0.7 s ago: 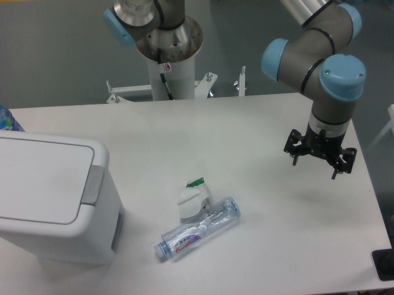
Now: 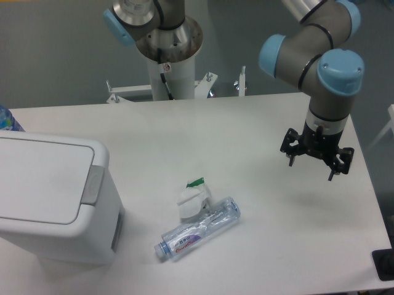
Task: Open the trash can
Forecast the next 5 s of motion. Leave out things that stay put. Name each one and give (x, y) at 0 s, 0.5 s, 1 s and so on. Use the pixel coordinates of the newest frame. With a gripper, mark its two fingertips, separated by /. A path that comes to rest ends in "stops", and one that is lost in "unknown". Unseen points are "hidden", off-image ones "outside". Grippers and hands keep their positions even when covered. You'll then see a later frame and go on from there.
gripper: (331, 177)/(294, 164) (304, 179)/(266, 168) (256, 190)/(214, 181) (208, 199)/(162, 191) (152, 194)/(104, 183) (145, 196)/(97, 184) (144, 198)/(98, 186) (142, 199)/(96, 187) (143, 199)/(96, 188) stops

